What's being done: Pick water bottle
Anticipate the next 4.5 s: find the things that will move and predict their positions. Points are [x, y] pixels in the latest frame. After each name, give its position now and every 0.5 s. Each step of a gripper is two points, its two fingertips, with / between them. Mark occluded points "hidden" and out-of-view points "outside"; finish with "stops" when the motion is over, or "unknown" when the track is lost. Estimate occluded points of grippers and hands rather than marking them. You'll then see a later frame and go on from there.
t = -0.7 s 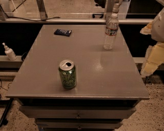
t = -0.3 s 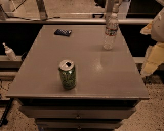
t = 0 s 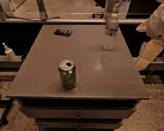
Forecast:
clear plastic water bottle: [111, 32] [111, 32] [111, 32] [111, 32] [111, 32] [110, 32] [109, 31] [108, 28] [102, 20] [98, 14]
robot gripper: [137, 69]/[137, 29] [126, 58]/[130, 25] [118, 50]/[127, 21] [111, 46]/[121, 22] [105, 42]/[116, 22] [100, 40]/[110, 23] [101, 36]/[108, 25] [102, 31]/[106, 24] [97, 23]/[101, 16] [93, 17]/[97, 9]

